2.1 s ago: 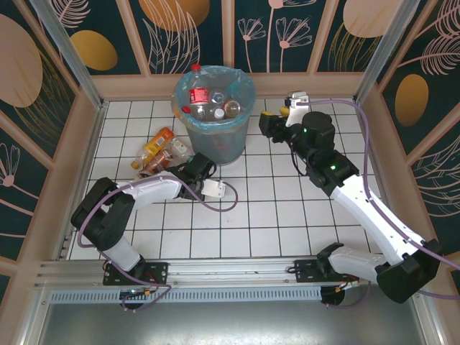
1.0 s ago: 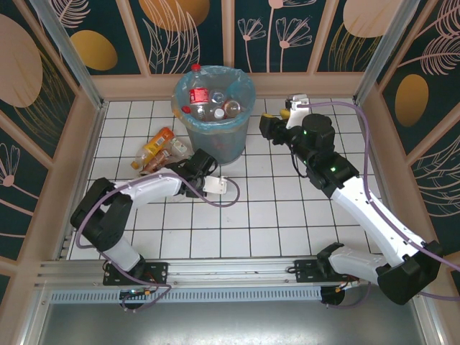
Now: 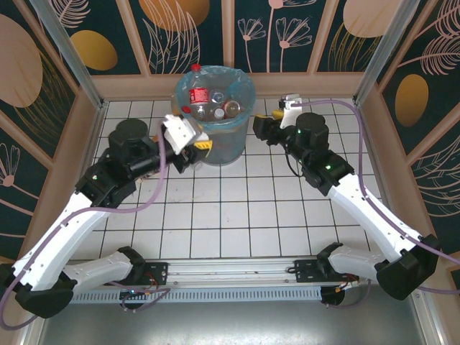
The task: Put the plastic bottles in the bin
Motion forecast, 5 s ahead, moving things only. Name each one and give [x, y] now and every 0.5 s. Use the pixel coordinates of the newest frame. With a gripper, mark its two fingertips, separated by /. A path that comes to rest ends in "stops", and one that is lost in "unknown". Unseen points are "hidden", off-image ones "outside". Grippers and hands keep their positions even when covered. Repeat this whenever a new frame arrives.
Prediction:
clear bottle with white cap: [194, 153] [193, 100] [205, 99] [207, 112] [204, 113] [202, 114] stops
robot's left gripper: [202, 129]/[210, 140] [186, 56]/[198, 60] [188, 61]/[199, 61] [202, 93]/[210, 92] [193, 100]/[201, 99] [190, 87]/[203, 85] [198, 89]/[199, 89] [200, 104]/[200, 104] [201, 101]/[201, 101] [200, 100]/[207, 100] [182, 74]/[196, 75]
robot's right gripper: [257, 116]/[272, 113] [253, 117]/[269, 114] [253, 117]/[269, 114] [252, 118]/[267, 115] [251, 119]/[266, 116] [249, 121]/[264, 118] [248, 121]/[263, 119] [247, 122]/[262, 119] [246, 122]/[262, 120] [246, 123]/[262, 120] [231, 128]/[246, 124]

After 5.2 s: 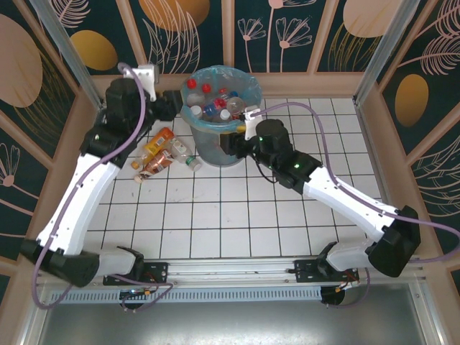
clear bottle with green neck label: [183, 153] [183, 153] [181, 151] [181, 151] [181, 151] [184, 142] [206, 103] [222, 80] [228, 81] [229, 80] [230, 78]
robot's left gripper: [160, 92]/[177, 92] [141, 139]/[158, 136] [138, 143]/[155, 139] [141, 141]/[158, 138] [139, 139]/[157, 136] [137, 127]/[161, 138] [156, 139]/[177, 163] [163, 146]/[182, 167] stops
robot's right gripper: [222, 134]/[237, 129] [187, 166]/[201, 158] [194, 167]/[209, 159] [191, 168]/[205, 161] [195, 169]/[202, 165] [199, 171]/[205, 167] [211, 153]/[218, 149] [237, 98]/[246, 97] [235, 97]/[253, 93] [237, 83]/[254, 79] [238, 87]/[248, 85]

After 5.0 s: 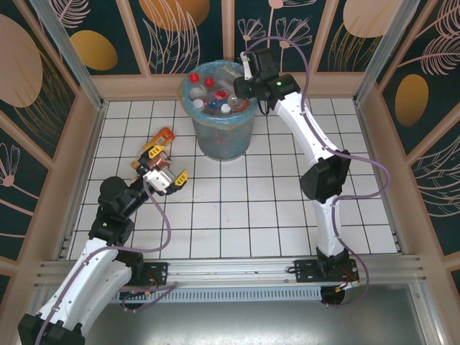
robot's left gripper: [165, 148]/[184, 169] [135, 125]/[161, 127] [130, 151]/[145, 139] [128, 179]/[131, 162] [132, 183]/[131, 165] [135, 188]/[133, 170] [137, 188]/[134, 172] [137, 188]/[134, 177] [138, 191]/[134, 175] stops
robot's right gripper: [238, 87]/[248, 85] [231, 77]/[243, 74] [212, 100]/[225, 94] [201, 110]/[213, 104] [202, 112]/[214, 106] [205, 115]/[217, 109] [205, 116]/[217, 110] [211, 114]/[223, 109] [214, 112]/[226, 106] stops

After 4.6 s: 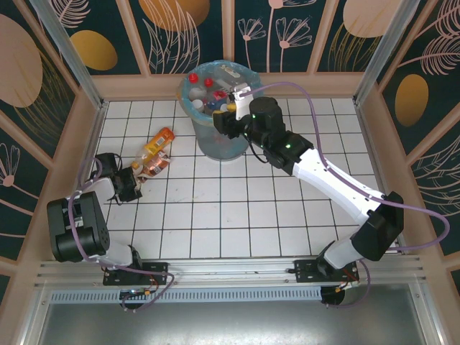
brown-labelled bottle: [155, 165] [154, 166] [154, 167] [129, 132] [118, 91] [173, 73] [204, 93] hidden hidden [211, 109] hidden
robot's left gripper: [139, 191]/[133, 176] [141, 189]/[136, 176] [138, 187]/[134, 179] [112, 173]/[109, 164] [74, 91]/[80, 82] [143, 36]/[154, 34] [193, 72]/[203, 74] [203, 93]/[211, 95] [203, 97]/[211, 99] [199, 78]/[217, 82] [212, 97]/[213, 97]
robot's right gripper: [216, 113]/[228, 108] [218, 112]/[230, 107] [219, 112]/[231, 107] [223, 110]/[235, 106] [232, 104]/[244, 100] [237, 108]/[250, 104] [240, 110]/[253, 106] [240, 115]/[253, 111] stops

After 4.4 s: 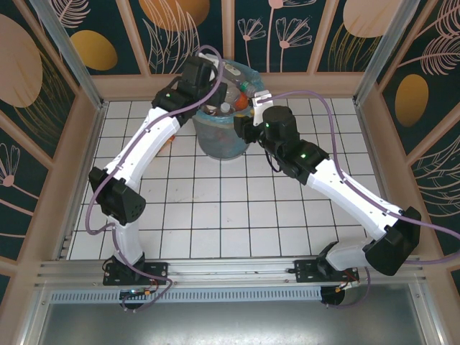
robot's left gripper: [201, 83]/[219, 87] [212, 89]/[212, 89] [210, 101]/[211, 101] [211, 100]/[211, 100] [190, 72]/[202, 73] [117, 130]/[135, 118] [121, 167]/[129, 150] [133, 175]/[135, 161] [136, 174]/[135, 161] [136, 170]/[133, 158] [136, 170]/[134, 162]
robot's right gripper: [238, 116]/[251, 112] [238, 117]/[251, 113] [238, 117]/[251, 113] [238, 118]/[251, 114] [238, 118]/[251, 114] [219, 125]/[231, 120] [169, 162]/[179, 156] [167, 167]/[176, 161] stops

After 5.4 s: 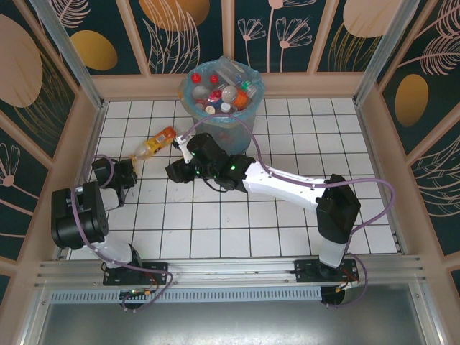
orange-labelled bottle: [154, 144] [152, 139] [152, 138] [152, 138] [152, 138] [152, 138] [152, 137] [151, 135] [151, 135] [145, 118] [135, 92]
robot's left gripper: [133, 166]/[131, 162] [115, 149]/[113, 135] [117, 145]/[118, 126] [131, 168]/[129, 151] [131, 160]/[127, 146] [132, 156]/[127, 146] [131, 152]/[128, 145] [131, 152]/[126, 142] [130, 149]/[126, 140] [129, 146]/[126, 141] [114, 124]/[113, 119]
robot's right gripper: [168, 169]/[178, 163] [171, 163]/[181, 157] [171, 162]/[181, 155] [172, 163]/[182, 156] [172, 163]/[182, 156] [174, 165]/[184, 158] [176, 166]/[186, 160] [176, 166]/[186, 160] [177, 165]/[186, 159] stops

